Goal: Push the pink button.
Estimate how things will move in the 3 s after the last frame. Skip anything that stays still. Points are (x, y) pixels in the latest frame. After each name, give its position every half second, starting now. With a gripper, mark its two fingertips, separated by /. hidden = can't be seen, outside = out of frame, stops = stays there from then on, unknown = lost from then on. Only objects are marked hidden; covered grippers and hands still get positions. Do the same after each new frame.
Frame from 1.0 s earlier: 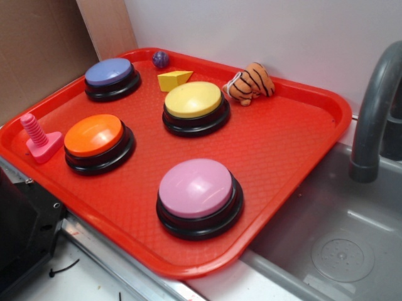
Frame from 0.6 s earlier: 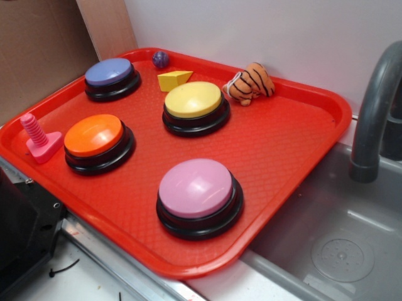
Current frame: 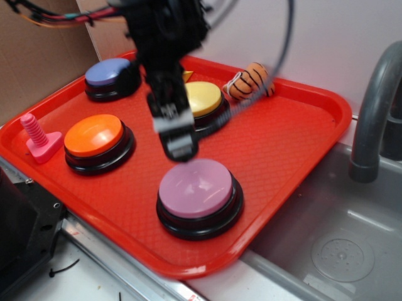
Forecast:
robot's right gripper: (177, 105)/(186, 143) (192, 168)/(185, 216) (219, 175)/(218, 221) (198, 147)/(195, 193) (176, 115)/(172, 160) (164, 100)/(159, 145) (155, 89)/(150, 132)

